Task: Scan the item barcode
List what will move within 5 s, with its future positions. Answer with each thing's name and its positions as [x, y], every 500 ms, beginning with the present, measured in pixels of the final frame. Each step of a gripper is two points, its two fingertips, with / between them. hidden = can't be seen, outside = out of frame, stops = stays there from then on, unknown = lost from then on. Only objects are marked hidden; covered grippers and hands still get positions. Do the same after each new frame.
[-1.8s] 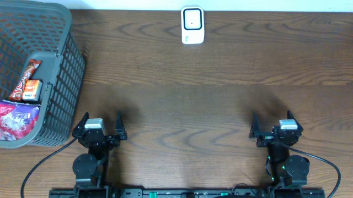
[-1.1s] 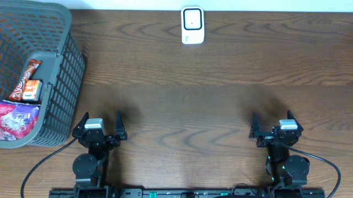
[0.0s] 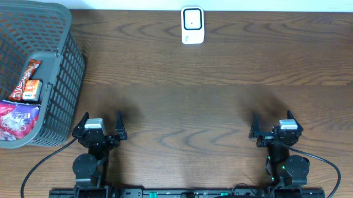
purple and red packet: [17, 120] [17, 120] [17, 120] [17, 120] [17, 120] [17, 120] [17, 120] [17, 120] [16, 117] [13, 87] [76, 40]
left gripper: [87, 112]/[119, 112] [104, 113]/[128, 112] [111, 109]/[123, 110] [73, 82]/[85, 74] [21, 57]/[44, 37] [10, 71]/[24, 65] [20, 84]/[33, 77] [27, 99]/[39, 93] [28, 101]/[34, 99] [15, 79]/[20, 76] [77, 50]/[83, 48]

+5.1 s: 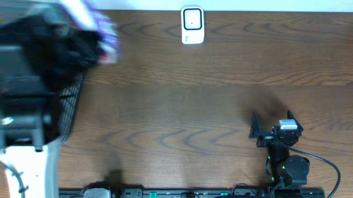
purple and red packet: [92, 30] [183, 84] [212, 97] stops
teal wipes packet: hidden [24, 113] [24, 113] [24, 113] [24, 113] hidden hidden hidden [29, 57] [83, 73] [137, 88]
left gripper: [93, 44]/[99, 42] [186, 93]/[193, 94] [201, 92]/[214, 95] [86, 78]/[100, 73] [19, 76]/[32, 68] [25, 96]/[35, 91] [26, 94]/[34, 92] [23, 79]/[30, 77] [31, 66]/[37, 65] [83, 80]/[90, 79] [136, 94]/[143, 93]

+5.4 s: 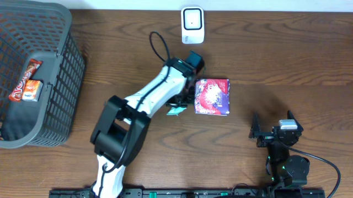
small orange and white pack: [33, 90] [33, 90] [33, 90] [33, 90] hidden hidden [36, 66] [73, 49] [141, 51] [188, 71] [189, 75]
left gripper: [178, 105]/[185, 105] [165, 82]/[177, 82] [80, 64]/[94, 57] [27, 67]/[40, 57] [28, 82]/[42, 75] [29, 88]/[43, 83] [30, 76]/[43, 71] [67, 56]/[77, 46] [137, 59]/[146, 52] [184, 75]/[197, 75] [154, 60]/[167, 56]

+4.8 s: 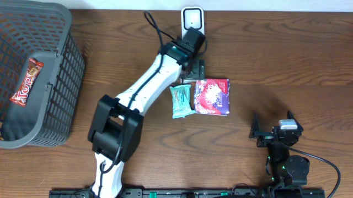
red chocolate bar: [27, 82] [27, 82] [27, 82] [27, 82] [28, 82] [28, 81] [31, 79] [29, 79] [10, 60] [83, 32] [139, 60]
left gripper: [184, 79]/[202, 78] [109, 31]/[115, 23] [13, 58]/[26, 48] [26, 70]/[39, 64] [30, 75]/[45, 70] [30, 79]/[44, 76] [29, 78]/[36, 76] [26, 76]/[33, 73] [9, 58]/[16, 52] [79, 38]/[85, 30] [135, 60]/[142, 55]

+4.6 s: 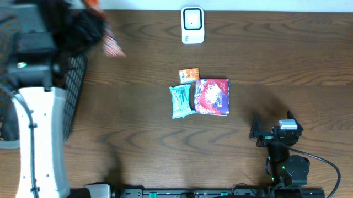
red chocolate bar: [103, 26] [148, 68] [166, 86] stops
left gripper: [97, 34]/[104, 25] [144, 67]/[151, 63] [161, 77]/[170, 75] [157, 73]/[168, 70] stops

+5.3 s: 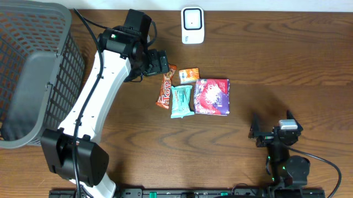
purple and red packet: [212, 97] [212, 97] [212, 97] [212, 97] [213, 97] [215, 96] [265, 85] [268, 85] [250, 88] [246, 89] [246, 89]
right gripper: [254, 113]/[288, 110] [243, 116]/[269, 109] [234, 106]/[247, 108] [226, 89]/[233, 95] [221, 94]/[226, 97] [221, 97]/[224, 99] [257, 90]/[260, 92] [253, 87]/[256, 91] [227, 67]/[233, 78] [243, 61]/[251, 69] [251, 80]/[264, 88]

